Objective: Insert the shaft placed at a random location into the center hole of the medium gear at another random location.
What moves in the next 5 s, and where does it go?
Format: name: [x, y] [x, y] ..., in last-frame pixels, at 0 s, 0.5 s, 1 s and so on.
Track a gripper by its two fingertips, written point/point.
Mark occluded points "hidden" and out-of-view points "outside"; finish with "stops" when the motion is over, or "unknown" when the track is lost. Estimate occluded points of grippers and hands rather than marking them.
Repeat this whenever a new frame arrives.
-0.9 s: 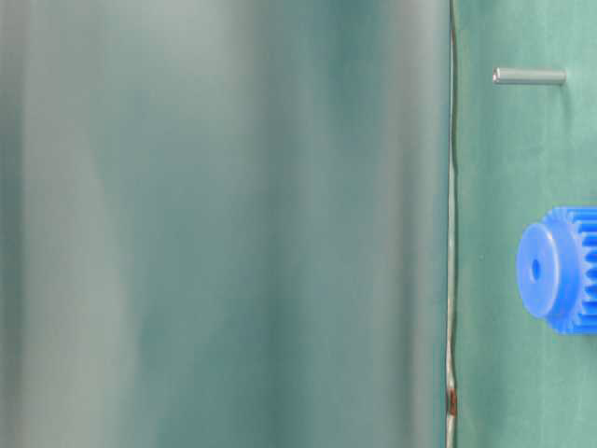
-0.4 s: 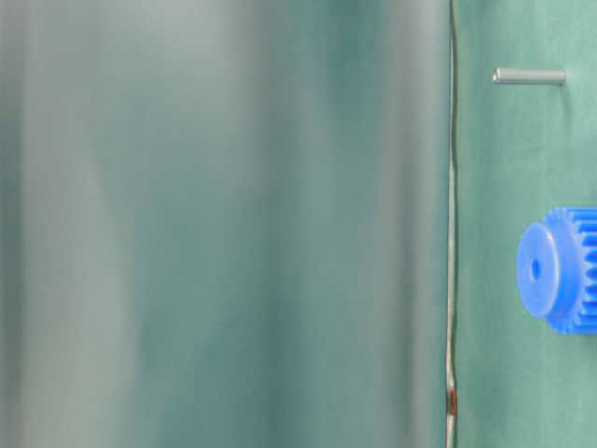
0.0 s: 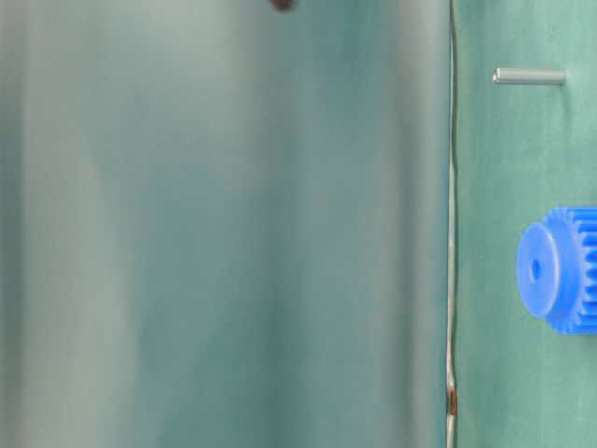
silver metal shaft: [530, 77] [530, 77] [530, 77] [529, 76] [522, 76] [491, 82] [460, 88] [444, 126] [453, 216] [464, 272] [478, 273]
black robot gripper: [283, 7]/[274, 1] [440, 53]/[423, 47] [483, 76]/[461, 68] [502, 82]/[482, 74] [493, 80]/[488, 78] [461, 86]/[456, 84] [429, 91]/[425, 89] [412, 129]/[408, 126] [420, 220]/[415, 217] [429, 276]/[423, 273] [444, 278]/[437, 275]

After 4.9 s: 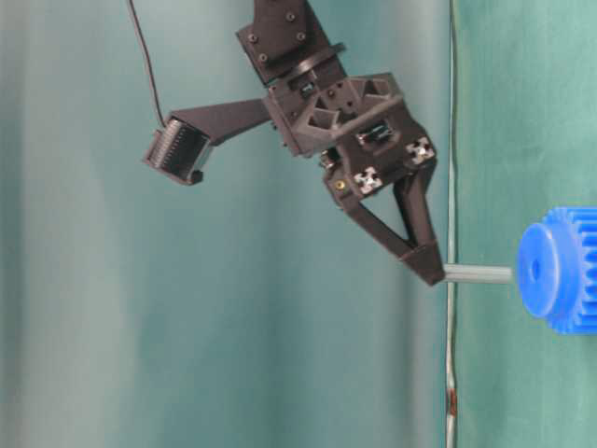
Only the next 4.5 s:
silver metal shaft: [472, 273] [504, 270] [538, 269] [563, 271] stops
black robot gripper: [437, 278]/[431, 275] [470, 276]/[463, 273] [504, 274]/[497, 272] [532, 278]/[525, 275] [533, 278]/[525, 275] [552, 287]/[517, 272] [496, 287]/[461, 269] [458, 253]/[430, 239] [431, 210]/[407, 202] [403, 168]/[385, 165]

